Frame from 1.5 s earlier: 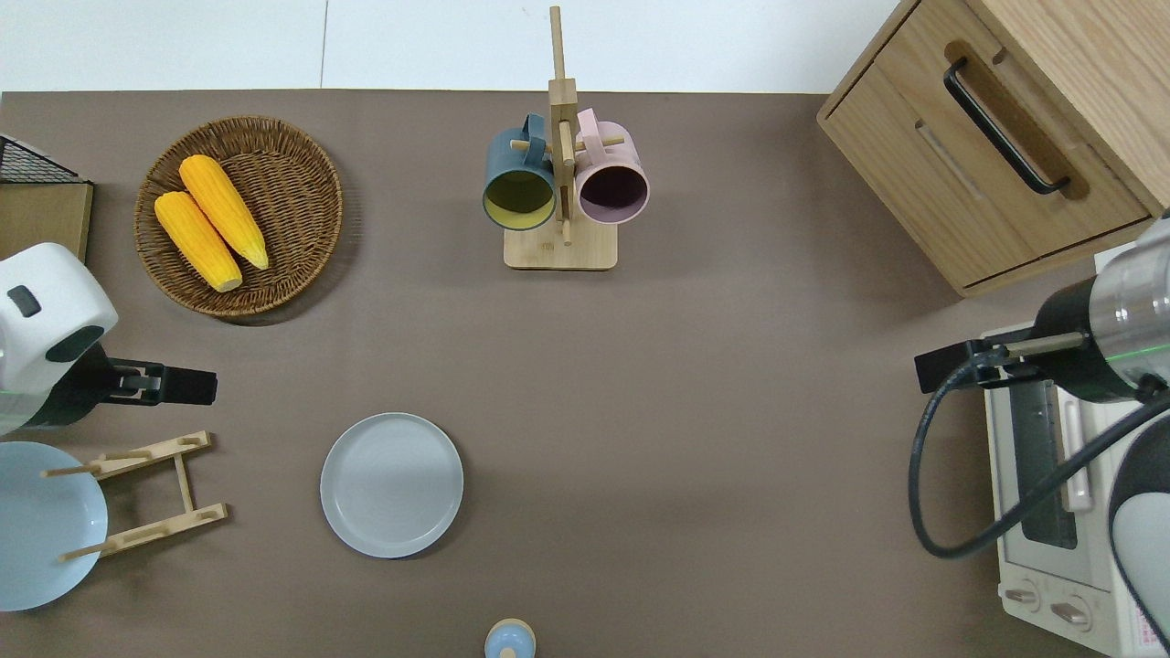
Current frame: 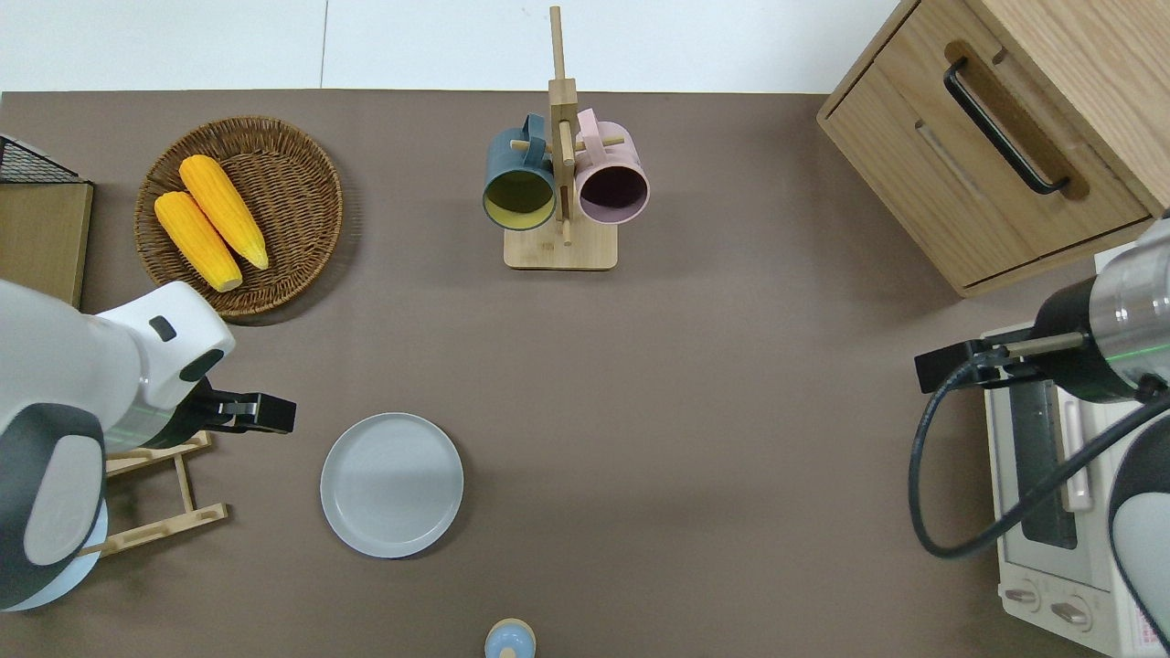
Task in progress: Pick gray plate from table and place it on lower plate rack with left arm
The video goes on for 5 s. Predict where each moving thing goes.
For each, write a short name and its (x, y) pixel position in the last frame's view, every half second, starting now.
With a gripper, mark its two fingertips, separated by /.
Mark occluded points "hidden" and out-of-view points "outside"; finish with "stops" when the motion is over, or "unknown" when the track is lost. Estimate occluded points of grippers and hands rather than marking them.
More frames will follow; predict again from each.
robot's left gripper: (285, 425)/(199, 423) (324, 449)/(246, 448) (346, 474)/(274, 471) (360, 485)/(291, 481) (367, 485)/(300, 481) (373, 482)/(310, 478) (359, 478)/(328, 476) (347, 478)/(342, 478) (344, 484)/(344, 484) (328, 483)/(328, 483) (309, 474)/(309, 474)

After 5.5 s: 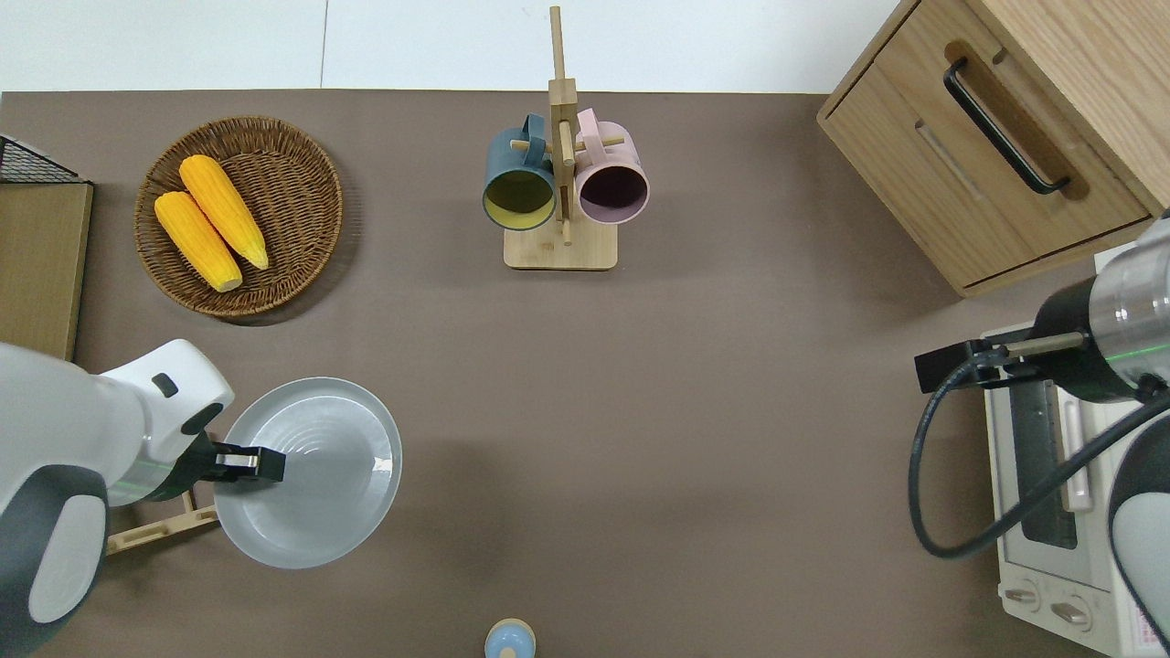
gray plate: (307, 472) (232, 488) (146, 512) (90, 524) (59, 530) hidden hidden hidden (90, 517) (101, 511) (119, 505)
robot's left gripper: (244, 474)/(244, 474) (164, 489)/(164, 489) (55, 515)/(55, 515) outside outside outside outside outside outside outside (25, 548)/(24, 548)

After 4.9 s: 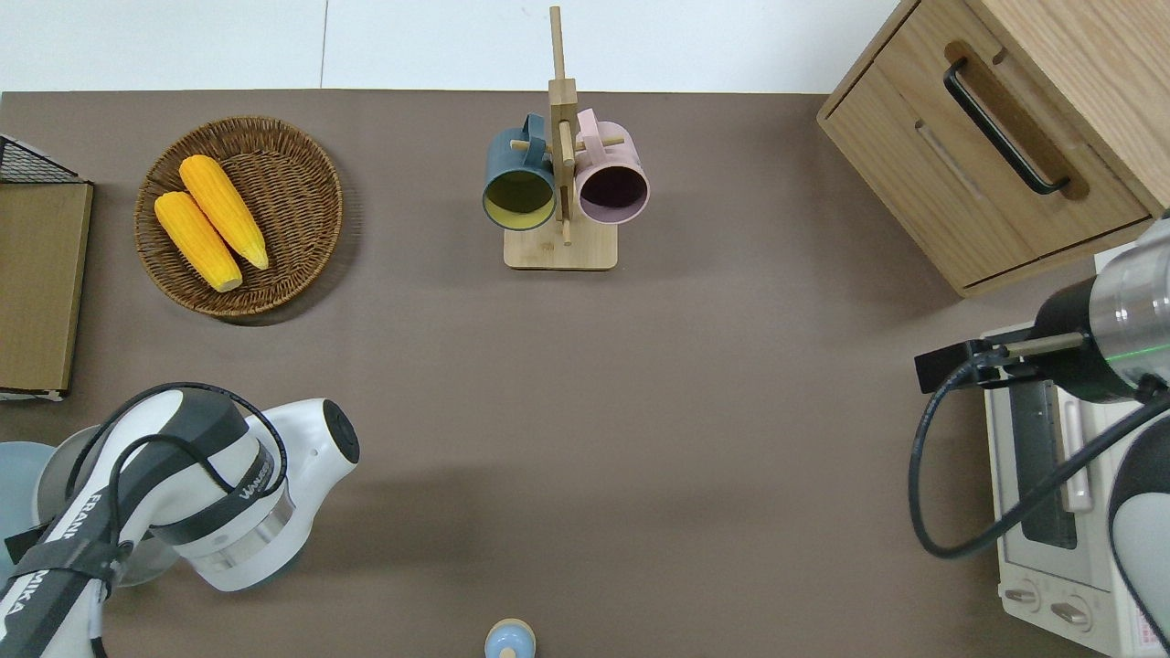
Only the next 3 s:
robot's left gripper: (19, 549)/(19, 549) (41, 541)/(14, 553) (74, 514)/outside (92, 471)/outside (157, 435)/(37, 468) (231, 437)/(112, 461) (241, 379)/(132, 389)

